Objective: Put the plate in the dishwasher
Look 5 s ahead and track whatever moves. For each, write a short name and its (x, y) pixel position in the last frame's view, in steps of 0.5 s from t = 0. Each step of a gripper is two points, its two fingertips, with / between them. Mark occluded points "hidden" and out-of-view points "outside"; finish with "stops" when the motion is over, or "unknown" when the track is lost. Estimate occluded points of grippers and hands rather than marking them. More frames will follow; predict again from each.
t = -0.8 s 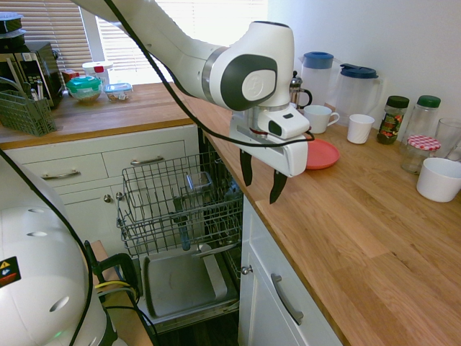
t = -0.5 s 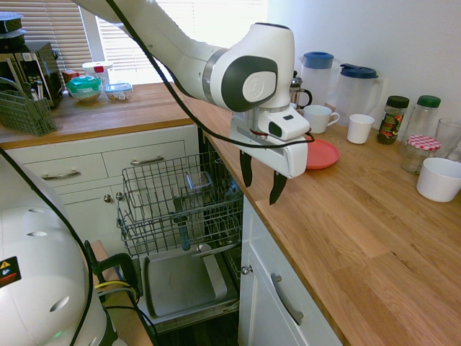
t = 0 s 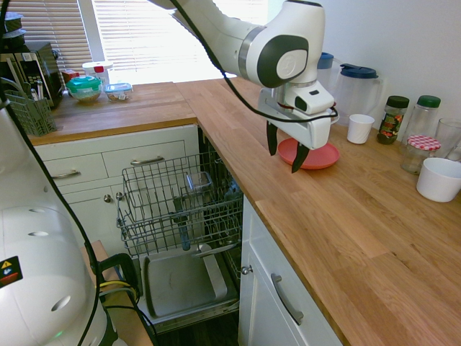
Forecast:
red plate: (308, 153) (308, 153) (308, 153) (308, 153) (308, 153) (308, 152) (307, 152) (311, 151) (310, 133) (260, 128) (229, 128)
gripper: (295, 172)/(274, 156) (317, 165)/(302, 147) (329, 171)/(317, 152) (330, 174)/(319, 155) (329, 175)/(318, 155) (326, 171)/(319, 161) (324, 169)/(321, 165) (330, 162)/(330, 161) (333, 138)/(333, 138) (291, 118)/(291, 118) (246, 111)/(246, 111)

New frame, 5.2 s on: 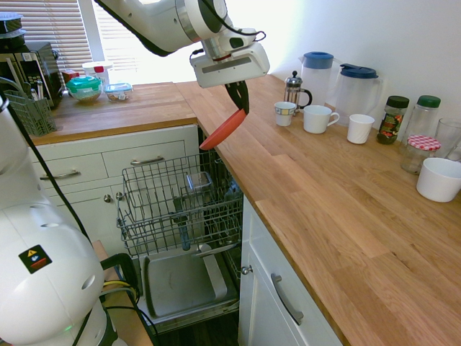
red plate: (223, 130) (194, 128) (170, 137) (166, 148) (166, 158) (166, 169) (166, 178) (167, 184) (167, 186) stops
gripper: (248, 111)/(248, 111) (208, 102)/(208, 102) (171, 109)/(171, 109) (162, 124)/(162, 124) (159, 134)/(159, 134) (162, 145)/(162, 145) (164, 154)/(164, 154) (165, 161)/(165, 161) (165, 161)/(165, 162) (166, 158)/(163, 165) (163, 152)/(156, 166)

